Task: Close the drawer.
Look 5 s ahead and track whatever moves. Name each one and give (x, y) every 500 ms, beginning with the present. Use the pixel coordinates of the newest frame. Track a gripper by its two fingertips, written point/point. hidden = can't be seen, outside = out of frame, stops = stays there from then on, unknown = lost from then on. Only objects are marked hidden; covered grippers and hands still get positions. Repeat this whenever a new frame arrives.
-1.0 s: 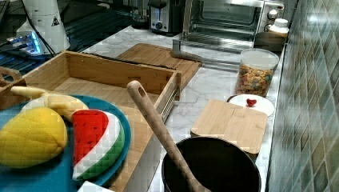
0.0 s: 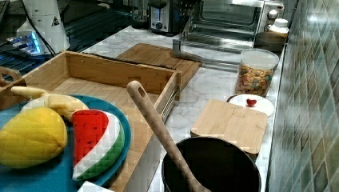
wooden drawer with black handle: (104, 89) (104, 89) (104, 89) (104, 89) (103, 90) (102, 91) (91, 100) (78, 112) hidden hidden hidden
black robot gripper: (180, 29)/(182, 29) (170, 42)/(173, 43) (161, 56)/(165, 57) (153, 64)/(156, 65) (145, 68)/(149, 68) (139, 69)/(143, 70) (133, 77)/(136, 78) (125, 87)/(130, 88) (107, 107)/(112, 108) stops

